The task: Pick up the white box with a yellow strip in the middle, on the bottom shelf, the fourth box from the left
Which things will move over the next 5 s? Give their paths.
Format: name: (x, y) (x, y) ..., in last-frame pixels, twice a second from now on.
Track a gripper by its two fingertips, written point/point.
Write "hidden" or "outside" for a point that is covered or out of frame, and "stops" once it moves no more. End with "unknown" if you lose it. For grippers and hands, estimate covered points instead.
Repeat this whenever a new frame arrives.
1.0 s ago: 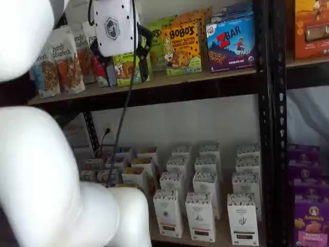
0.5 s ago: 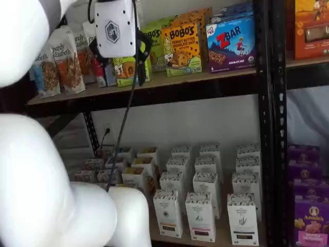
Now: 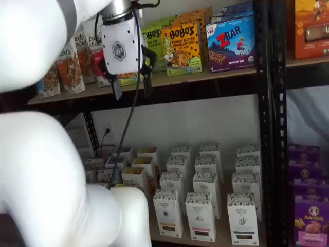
gripper: (121, 94)/(149, 91) (127, 112)/(152, 109) (128, 134)/(151, 131) (129, 150)/(151, 147) (135, 157)/(155, 155) (137, 162)/(157, 160) (136, 168)/(155, 166) (135, 175)/(154, 175) (138, 180)/(157, 180) (142, 183)/(160, 183) (141, 181)/(159, 182)

